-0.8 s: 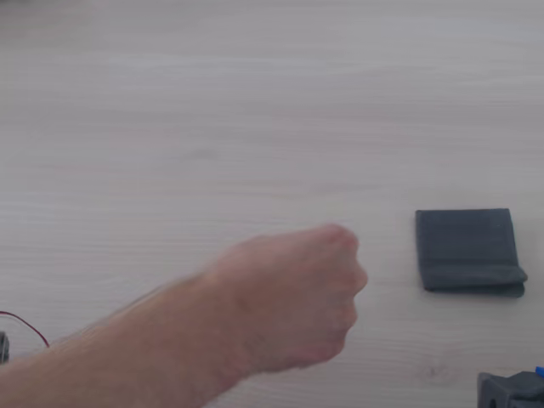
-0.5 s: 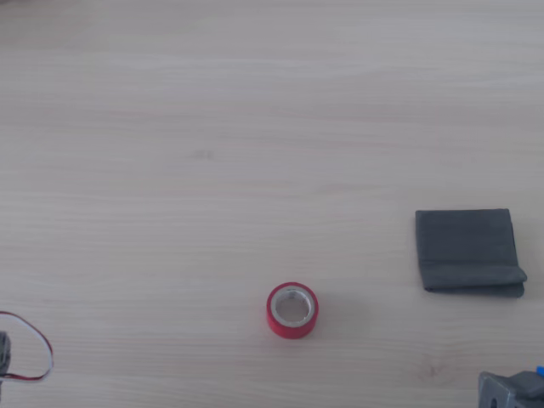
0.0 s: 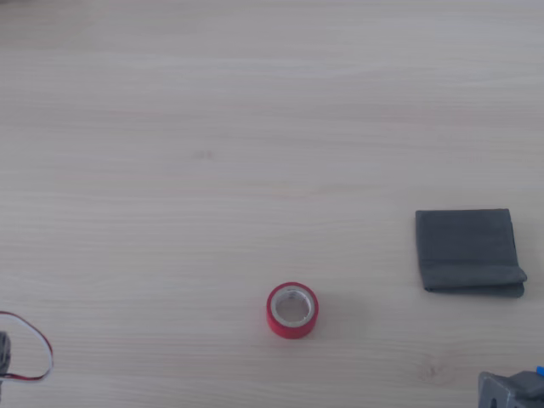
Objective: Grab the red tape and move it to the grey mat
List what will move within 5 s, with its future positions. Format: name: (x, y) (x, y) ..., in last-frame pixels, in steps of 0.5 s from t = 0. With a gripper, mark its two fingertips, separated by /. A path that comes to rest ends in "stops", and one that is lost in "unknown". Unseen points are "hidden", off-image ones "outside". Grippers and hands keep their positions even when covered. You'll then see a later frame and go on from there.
red tape roll: (292, 310) (292, 310) (292, 310) (292, 310) (292, 310) (285, 303) (278, 296) (318, 250) (399, 192) (506, 195) (530, 216)
grey robot gripper: (482, 373)/(489, 376) (467, 379)/(475, 381) (415, 358)/(430, 357) (354, 330)/(378, 327) (293, 302)/(326, 297) (286, 300)/(311, 295) (279, 298)/(296, 293) (322, 253)/(337, 251) (406, 194)/(423, 195) (512, 199)/(525, 202) (533, 222)/(539, 225)

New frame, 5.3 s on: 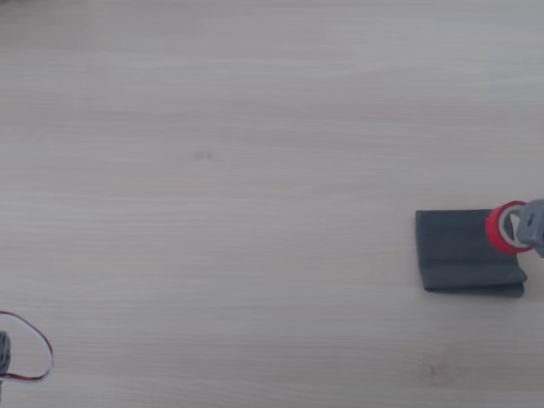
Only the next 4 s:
red tape roll: (513, 227) (474, 249) stops
grey robot gripper: (517, 234)/(531, 237) (477, 253)/(491, 257) (482, 214)/(503, 217) (487, 175)/(515, 177) (487, 195)/(510, 197) (483, 254)/(494, 257) (478, 301)/(487, 304) (473, 345)/(481, 348) (470, 371)/(478, 374)

